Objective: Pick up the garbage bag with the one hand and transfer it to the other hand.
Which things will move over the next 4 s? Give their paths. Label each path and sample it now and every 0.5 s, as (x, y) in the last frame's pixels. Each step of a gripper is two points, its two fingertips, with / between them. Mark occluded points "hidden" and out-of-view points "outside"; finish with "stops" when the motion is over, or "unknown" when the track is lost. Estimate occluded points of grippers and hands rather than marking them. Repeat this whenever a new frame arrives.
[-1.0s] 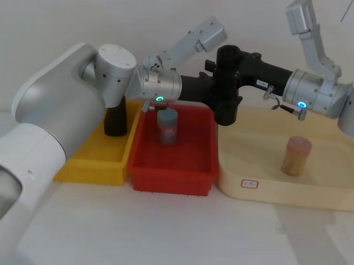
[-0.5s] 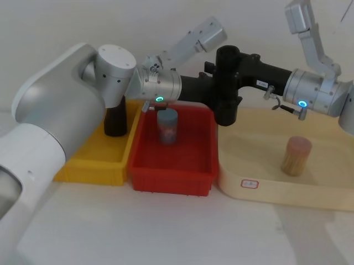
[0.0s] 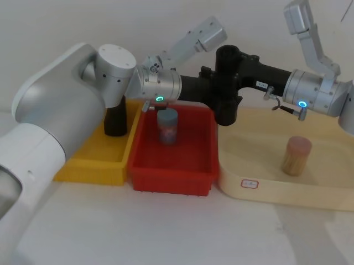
black garbage bag roll: (226, 86) (226, 86) (226, 86) (226, 86) (226, 86) (226, 86) (228, 86) (241, 87) (261, 87)
robot's left gripper: (233, 91)/(240, 102) (233, 92)/(240, 102) (233, 92)/(240, 102) (233, 92)/(240, 102) (233, 92)/(240, 102) (233, 92)/(240, 102) (231, 88)/(243, 106) (228, 85)/(245, 109) (228, 85)/(245, 109)
robot's right gripper: (201, 67)/(219, 51) (200, 69)/(220, 50) (202, 66)/(217, 52) (204, 64)/(215, 54) (204, 64)/(215, 54) (204, 64)/(215, 54) (205, 65)/(216, 55) (218, 65)/(230, 55) (243, 65)/(256, 57)

